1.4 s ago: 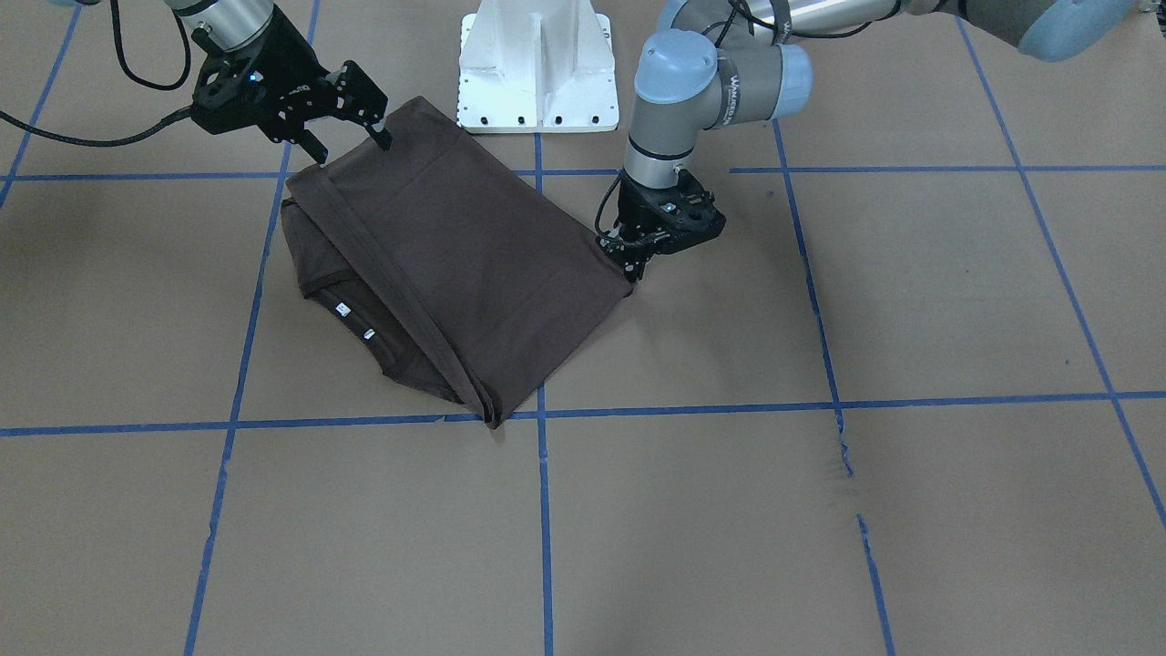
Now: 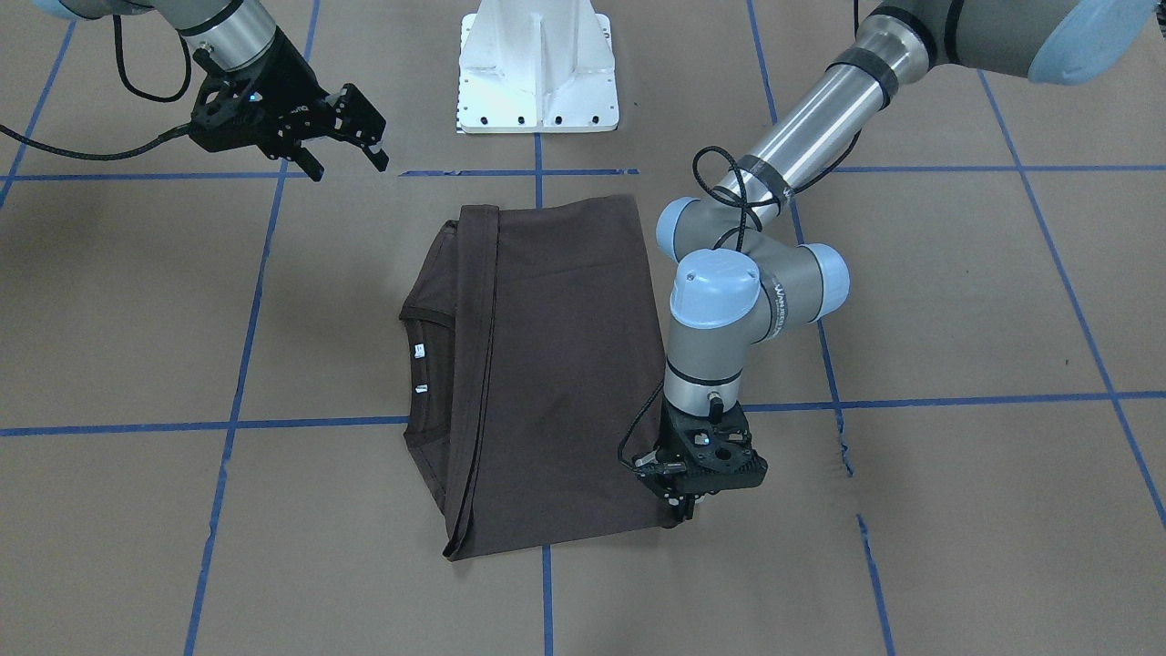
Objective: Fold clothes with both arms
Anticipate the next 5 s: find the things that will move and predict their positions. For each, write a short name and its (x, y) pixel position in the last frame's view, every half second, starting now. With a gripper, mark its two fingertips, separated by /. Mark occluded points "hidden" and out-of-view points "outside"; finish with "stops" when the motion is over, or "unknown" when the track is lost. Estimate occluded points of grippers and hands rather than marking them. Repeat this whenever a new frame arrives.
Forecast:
robot's left gripper: (684, 513)/(680, 513) (741, 535)/(680, 539) (748, 494)/(674, 494) (780, 415)/(706, 411) (782, 395)/(707, 391) (784, 393)/(709, 390) (784, 393)/(709, 390) (783, 392)/(708, 389) (786, 381)/(711, 377) stops
robot's right gripper: (383, 169)/(324, 179) (389, 199)/(329, 206) (428, 233)/(362, 235) (477, 234)/(413, 236) (496, 222)/(435, 223) (514, 231)/(456, 229) (503, 234)/(445, 231) (493, 232)/(435, 228) (467, 223)/(407, 217) (423, 225)/(362, 217) (452, 228)/(387, 228)

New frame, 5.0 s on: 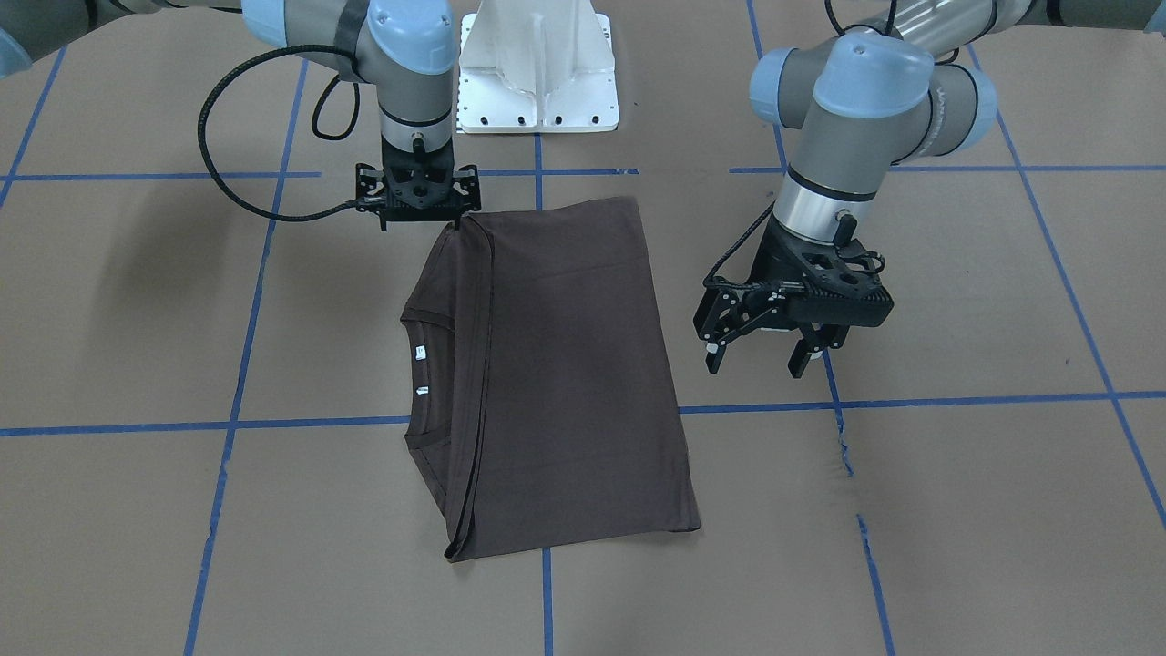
robot's left gripper: (789, 375)/(714, 370) (793, 374)/(718, 369) (790, 370)/(715, 365) (789, 369)/(714, 364) (789, 368)/(713, 362) (786, 366)/(711, 359) (778, 357)/(703, 350) (767, 326)/(700, 324) (670, 228)/(617, 236) (642, 191)/(596, 207) (645, 203)/(604, 219)
robot's right gripper: (452, 228)/(387, 228) (509, 245)/(446, 250) (508, 243)/(449, 247) (495, 245)/(436, 248) (485, 247)/(426, 248) (457, 253)/(396, 254) (393, 253)/(328, 254) (393, 246)/(322, 250) (416, 236)/(345, 246) stops

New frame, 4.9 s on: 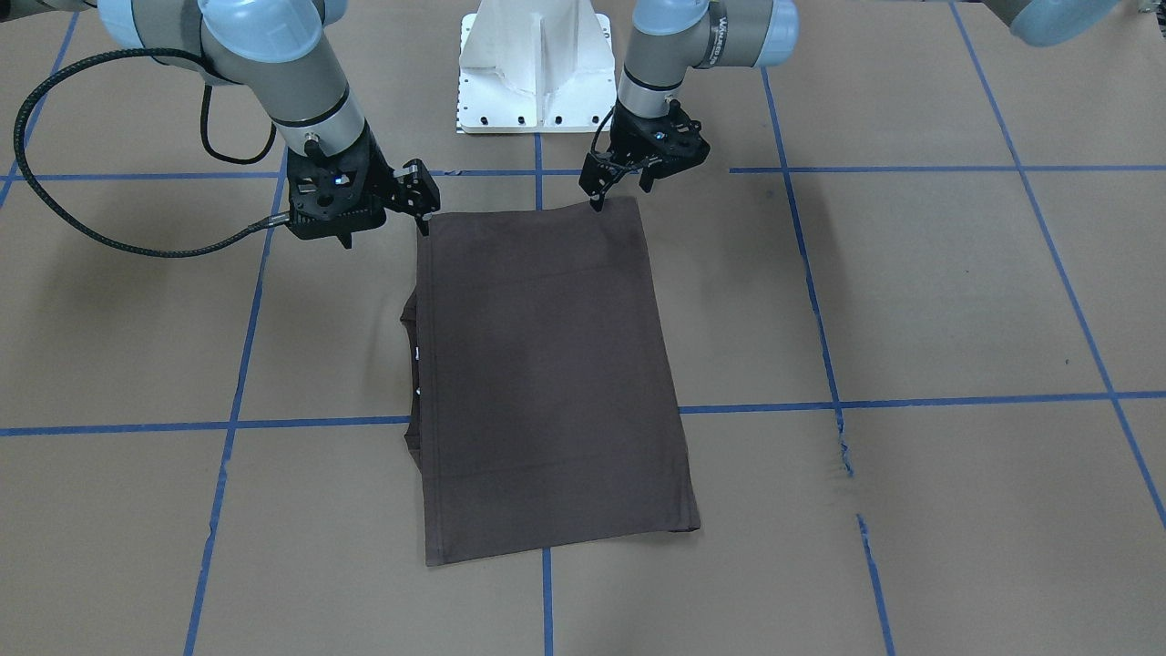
robot's left gripper: (644, 199)/(601, 216) (644, 207)/(607, 222) (639, 212)/(612, 223) (634, 212)/(613, 221) (636, 211)/(614, 220) (623, 214)/(621, 215) stops
robot's right gripper: (424, 233)/(354, 245) (423, 233)/(353, 245) (422, 233)/(352, 245) (421, 233)/(351, 245) (420, 234)/(350, 246) (418, 235)/(348, 246) (419, 235)/(350, 242) (460, 221)/(401, 210) (479, 223)/(433, 200) (474, 238)/(431, 211) (473, 243)/(430, 215)

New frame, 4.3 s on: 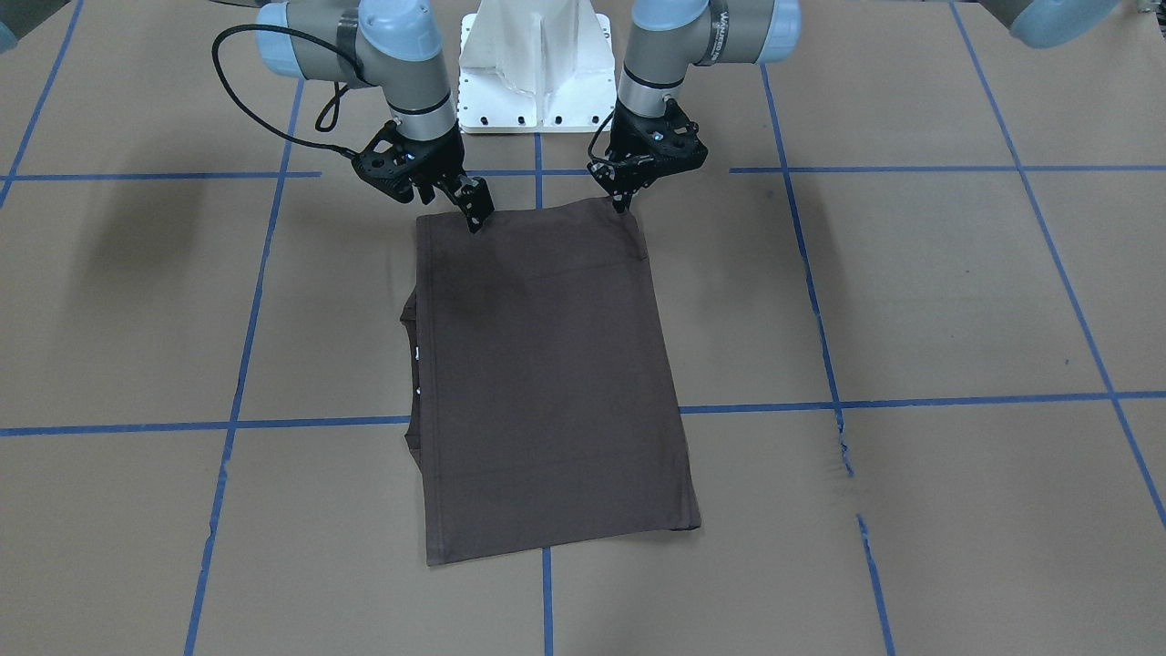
robot's right gripper: (475, 230)/(431, 204) (473, 243)/(431, 216) (471, 241)/(428, 212) (469, 236)/(428, 209) (459, 226)/(445, 216) (454, 223)/(453, 222) (465, 227)/(452, 219) (477, 235)/(436, 206) stops

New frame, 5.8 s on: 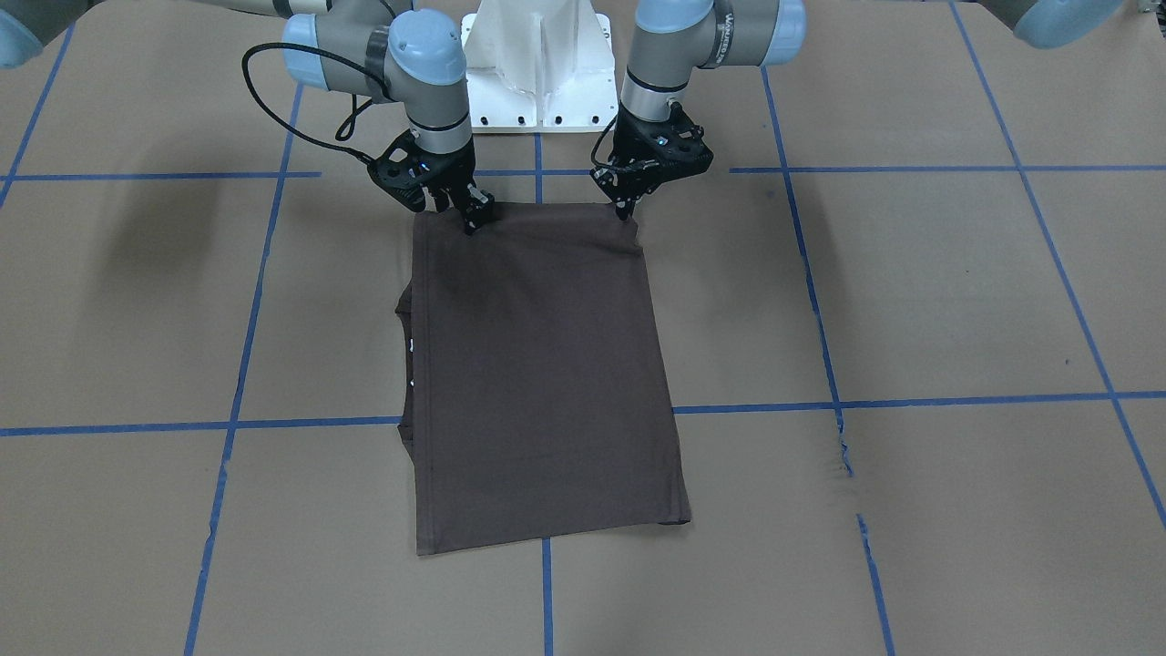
dark brown T-shirt: (537, 372) (536, 371) (536, 367) (536, 358) (541, 337) (549, 309) (556, 293) (560, 334) (562, 350) (556, 361) (550, 366)
robot's left gripper: (623, 218)/(622, 218) (623, 218)/(622, 218) (622, 218)/(621, 218) (621, 208)/(620, 209) (620, 164)/(619, 164) (618, 113)/(617, 113) (626, 148)/(625, 148) (648, 233)/(647, 233) (659, 275)/(657, 276) (671, 328)/(662, 332) (758, 437)/(704, 460)
robot's right gripper: (471, 232)/(444, 212) (470, 229)/(452, 216) (465, 222)/(464, 222) (467, 214)/(466, 213) (470, 179)/(468, 179) (479, 154)/(478, 153) (464, 191)/(462, 190) (478, 264)/(477, 263) (482, 344)/(481, 343) (481, 382)/(479, 381) (452, 491)/(416, 469)

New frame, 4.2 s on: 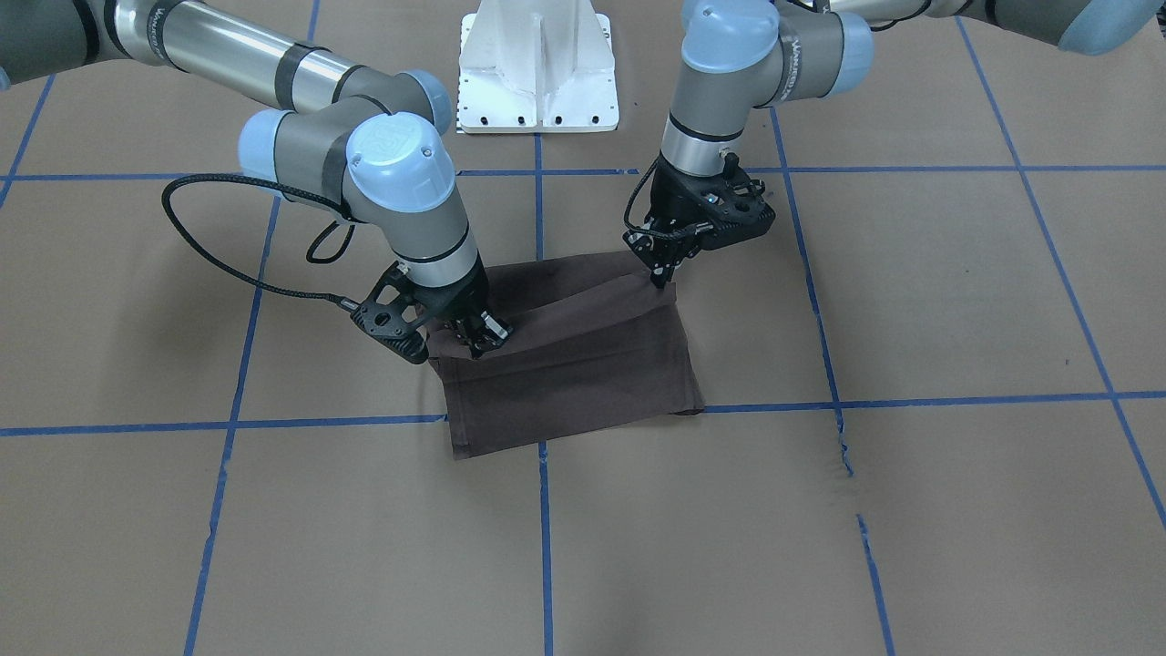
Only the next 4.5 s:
robot's left gripper: (660, 285)/(659, 285) (687, 370)/(665, 379) (778, 446)/(716, 471) (895, 451)/(823, 464) outside/(1098, 371) outside outside outside outside outside
robot's right gripper: (480, 351)/(478, 350) (477, 419)/(469, 414) (436, 514)/(388, 485) (268, 554)/(190, 529) outside outside outside outside outside outside

